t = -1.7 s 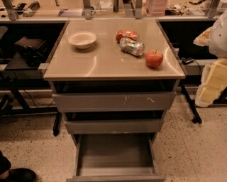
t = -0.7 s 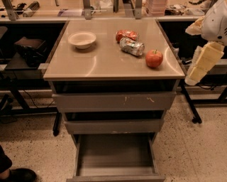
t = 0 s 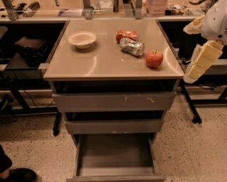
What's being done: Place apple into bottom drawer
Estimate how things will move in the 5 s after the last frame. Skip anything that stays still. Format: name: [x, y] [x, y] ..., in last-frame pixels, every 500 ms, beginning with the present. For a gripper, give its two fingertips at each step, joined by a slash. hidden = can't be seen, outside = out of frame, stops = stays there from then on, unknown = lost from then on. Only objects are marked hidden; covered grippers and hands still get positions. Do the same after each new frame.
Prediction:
robot gripper: [188, 80]/[184, 30] [168, 64]/[165, 22] [159, 57]/[159, 20] [156, 54]/[160, 19] [158, 55]/[167, 23] [159, 56]/[172, 28] [156, 55]/[168, 29] [154, 61]/[165, 38] [152, 65]/[163, 45] [151, 63]/[159, 47] [150, 60]/[155, 50]

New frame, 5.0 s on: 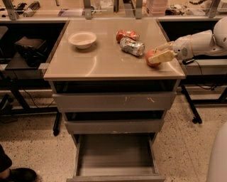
red apple: [154, 58] [154, 58] [159, 60] [170, 64] [181, 75] [179, 80] [176, 96] [172, 113] [171, 118] [160, 129] [153, 137]
robot gripper: [150, 60]/[155, 50] [149, 60]/[155, 50] [155, 63]/[161, 51] [166, 69]/[171, 53] [176, 81]/[181, 63] [174, 86]/[180, 67] [170, 103]/[177, 84] [166, 121]/[174, 102] [164, 126]/[173, 108] [154, 136]/[163, 120] [147, 142]/[157, 129]

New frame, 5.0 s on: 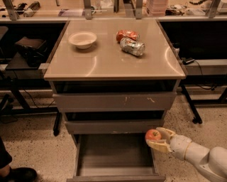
red apple: [153, 137] [150, 138] [145, 143] [139, 149] [134, 153] [129, 155] [125, 156] [123, 158] stops
robot gripper: [147, 142]/[157, 129] [144, 143]/[154, 131] [139, 147]/[149, 136] [133, 153]/[143, 143] [128, 156]/[138, 147] [123, 158]/[133, 148] [119, 160]/[129, 150] [117, 161]/[127, 151] stops

